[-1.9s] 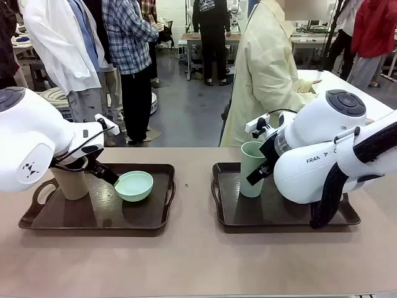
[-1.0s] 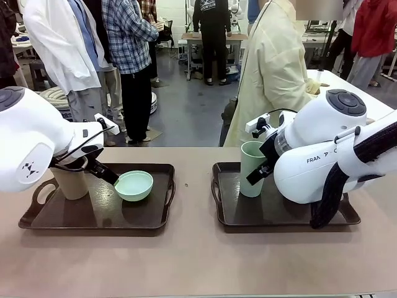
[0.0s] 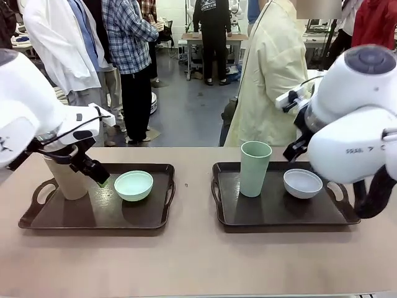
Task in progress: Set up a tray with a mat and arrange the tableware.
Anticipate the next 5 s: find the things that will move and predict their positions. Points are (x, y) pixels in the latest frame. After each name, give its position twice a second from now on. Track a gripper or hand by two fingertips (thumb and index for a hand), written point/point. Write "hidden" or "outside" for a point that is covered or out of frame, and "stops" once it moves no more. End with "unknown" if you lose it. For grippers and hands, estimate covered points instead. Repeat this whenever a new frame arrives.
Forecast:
blue cloth mat: hidden hidden hidden hidden (316, 94) (294, 99) (271, 103) (259, 108) (262, 122) (266, 129) (267, 133)
hand on the left: outside outside (347, 106)/(352, 110) (342, 84)/(347, 87) (316, 94)/(318, 97) (287, 98)/(289, 102) (259, 102)/(260, 106) (239, 104)/(240, 109) (239, 113)/(238, 119) (241, 120)/(240, 126) (242, 125)/(240, 130)
hand on the right: outside outside outside (330, 76)/(336, 79) (313, 85)/(317, 89) (295, 90)/(299, 94) (277, 95)/(280, 99) (273, 99)/(278, 103) (283, 114)/(288, 121) (288, 121)/(293, 129) (291, 125)/(295, 132)
robot's left gripper: (105, 183)/(82, 169) (81, 186)/(55, 174) (61, 183)/(35, 175) (63, 185)/(38, 175) (56, 193)/(36, 189) (13, 193)/(2, 198) outside outside outside outside outside
robot's right gripper: (315, 144)/(290, 160) (364, 144)/(336, 161) (396, 140)/(365, 155) (396, 141)/(365, 156) outside/(371, 166) outside outside outside outside outside outside

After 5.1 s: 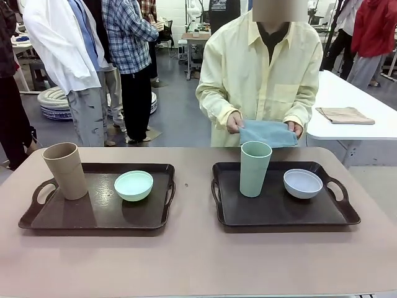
blue cloth mat: (267, 133) (266, 132) (262, 127) (270, 121) (262, 127) (256, 128) (256, 129) (255, 129) (254, 129) (257, 124) (255, 115)
hand on the left: (243, 125)/(240, 131) (241, 121)/(240, 127) (238, 122)/(234, 129) (248, 129)/(246, 138) (259, 103)/(264, 117) (260, 99)/(265, 113) (257, 104)/(265, 113) (256, 105)/(260, 113) (254, 109)/(255, 117) (243, 101)/(244, 108) (230, 90)/(231, 96)
hand on the right: (291, 126)/(295, 133) (288, 123)/(293, 130) (281, 114)/(288, 119) (279, 97)/(287, 102) (267, 99)/(271, 106) (262, 99)/(266, 105) (262, 100)/(265, 106) (265, 102)/(266, 108) (267, 102)/(268, 109) (282, 97)/(280, 105) (292, 100)/(289, 107)
robot's left gripper: outside outside outside outside outside (41, 111)/(38, 127) (102, 140)/(91, 135) (127, 142)/(116, 133) (122, 141)/(111, 132) (170, 138)/(168, 119) (211, 141)/(209, 121)
robot's right gripper: outside outside outside outside outside outside outside/(374, 152) outside/(382, 171) outside/(375, 167) (353, 165)/(326, 163) (344, 171)/(316, 167)

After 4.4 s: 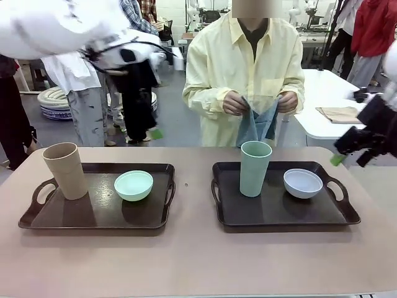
blue cloth mat: (257, 126) (256, 117) (254, 108) (249, 105) (245, 106) (250, 108) (262, 102) (258, 102) (250, 104) (252, 105) (251, 108)
hand on the left: (246, 104)/(247, 110) (233, 92)/(233, 99) (220, 80)/(220, 87) (228, 62)/(227, 67) (249, 57)/(247, 62) (257, 66)/(255, 72) (252, 80)/(249, 85) (248, 73)/(247, 79) (247, 67)/(248, 73) (250, 70)/(251, 76) (251, 73)/(251, 79)
hand on the right: (280, 97)/(279, 104) (290, 99)/(287, 107) (299, 102)/(296, 109) (291, 112)/(288, 119) (272, 94)/(269, 97) (264, 70)/(262, 75) (280, 62)/(276, 68) (282, 67)/(279, 72) (273, 71)/(271, 75) (255, 69)/(255, 75) (258, 71)/(257, 77)
robot's left gripper: (160, 138)/(156, 120) (203, 140)/(202, 119) (220, 140)/(216, 124) (222, 143)/(217, 127) (228, 159)/(227, 142) (232, 170)/(233, 152) (239, 173)/(238, 157) (241, 177)/(240, 160) (252, 179)/(250, 162) (252, 178)/(251, 162) (253, 184)/(252, 167)
robot's right gripper: (360, 166)/(334, 164) (345, 170)/(317, 167) (344, 171)/(316, 167) (342, 173)/(314, 170) (338, 180)/(310, 177) (337, 180)/(309, 178) (334, 181)/(307, 178) (334, 182)/(307, 179) (333, 185)/(307, 182) (333, 185)/(307, 182) (331, 188)/(305, 185)

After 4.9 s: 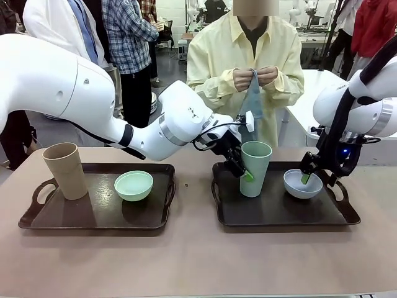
tall mint green cup: (254, 169) (256, 169) (258, 169) (259, 169) (259, 167) (261, 145) (263, 114) (266, 107) stops
pale lavender bowl: (303, 184) (302, 184) (302, 184) (302, 184) (301, 183) (314, 165) (333, 140) (338, 129) stops
blue cloth mat: (251, 107) (251, 109) (251, 111) (251, 113) (252, 115) (252, 111) (250, 103) (248, 94) (253, 106) (265, 141) (283, 165)
hand on the left: (252, 73)/(251, 78) (248, 74)/(248, 80) (245, 76)/(245, 82) (237, 78)/(238, 84) (214, 77)/(215, 84) (202, 71)/(204, 78) (199, 61)/(201, 67) (195, 52)/(198, 58) (202, 70)/(204, 76) (221, 121)/(222, 128) (224, 158)/(230, 168)
hand on the right: (257, 71)/(257, 76) (261, 74)/(259, 79) (264, 77)/(262, 83) (273, 79)/(269, 85) (299, 79)/(295, 86) (310, 71)/(305, 78) (309, 57)/(304, 63) (310, 44)/(304, 51) (320, 62)/(314, 69) (341, 119)/(336, 127) (367, 153)/(361, 165)
robot's left gripper: (252, 181)/(251, 165) (261, 184)/(260, 174) (261, 181)/(259, 172) (260, 181)/(259, 173) (260, 181)/(259, 173) (259, 161)/(258, 146) (261, 130)/(260, 113) (264, 122)/(260, 107) stops
robot's right gripper: (332, 187)/(305, 184) (328, 191)/(304, 188) (315, 192)/(313, 192) (317, 192)/(312, 191) (315, 188)/(314, 188) (323, 176)/(322, 175) (349, 143)/(347, 143) (352, 135)/(351, 135) stops

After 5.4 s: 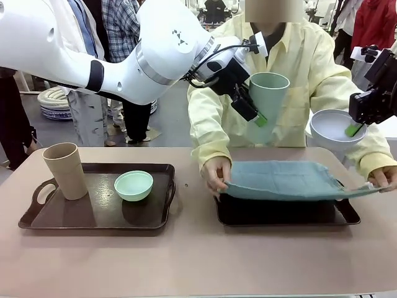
tall mint green cup: (266, 107) (266, 107) (266, 107) (265, 113) (264, 127) (262, 142) (259, 151) (256, 157) (254, 163) (254, 165) (255, 168)
pale lavender bowl: (338, 129) (338, 129) (338, 129) (335, 134) (329, 145) (322, 156) (313, 165) (308, 169) (305, 176) (298, 181) (297, 184)
blue cloth mat: (287, 181) (285, 188) (284, 196) (284, 201) stops
hand on the left: (227, 181)/(226, 188) (223, 169)/(220, 175) (218, 158)/(213, 162) (215, 151)/(210, 154) outside outside outside outside outside outside outside
hand on the right: (383, 182)/(381, 190) (355, 170)/(358, 176) (327, 159)/(334, 163) (311, 152)/(320, 155) outside outside outside outside outside (278, 123)/(282, 124) (292, 110)/(296, 111)
robot's left gripper: (265, 124)/(261, 108) (265, 124)/(261, 108) (265, 124)/(261, 108) (265, 124)/(261, 108) (264, 128)/(260, 113) (261, 158)/(259, 142) (257, 169)/(257, 154) (257, 171)/(256, 156) (254, 178)/(254, 163) (255, 181)/(255, 165) (255, 187)/(256, 170)
robot's right gripper: (352, 135)/(351, 135) (352, 135)/(351, 135) (352, 135)/(351, 135) (352, 135)/(351, 135) (351, 138)/(350, 137) (338, 161)/(337, 161) (324, 175)/(323, 174) (323, 175)/(322, 175) (318, 184)/(317, 183) (310, 190)/(309, 190) (310, 194)/(307, 193)

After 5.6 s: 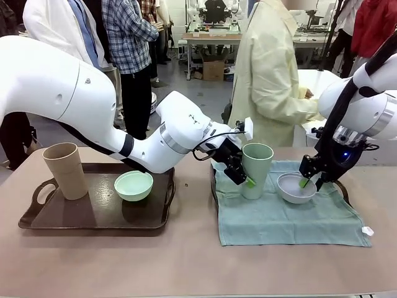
folded beige cloth mat: hidden hidden hidden (340, 113) (327, 104) (309, 101) (294, 106) (262, 112) (208, 112) (175, 114) (141, 117)
hand on the left: outside outside outside (339, 114)/(344, 118) (328, 98)/(331, 103) (307, 96)/(308, 101) (286, 109)/(288, 113) (248, 110)/(251, 117) (189, 99)/(190, 106) (162, 101)/(160, 104) (135, 102)/(129, 103)
hand on the right: (308, 93)/(312, 96) outside outside (328, 100)/(334, 102) (315, 90)/(320, 93) (301, 87)/(306, 90) (293, 92)/(299, 96) (269, 100)/(275, 104) (221, 102)/(226, 109) (189, 109)/(191, 116) (157, 115)/(157, 123)
robot's left gripper: (254, 186)/(254, 168) (245, 189)/(243, 173) (213, 177)/(206, 162) (199, 150)/(177, 139) (206, 132)/(178, 122) (205, 133)/(178, 125) (206, 133)/(178, 124) (206, 133)/(178, 124) (183, 135)/(155, 130) (122, 113)/(93, 117) (92, 100)/(74, 117)
robot's right gripper: (320, 190)/(301, 186) (332, 183)/(308, 178) (351, 173)/(323, 171) (367, 153)/(333, 151) (378, 141)/(339, 137) (377, 141)/(339, 137) (377, 141)/(339, 137) (377, 141)/(339, 137) (376, 148)/(339, 142) (380, 151)/(345, 138) outside/(375, 117)

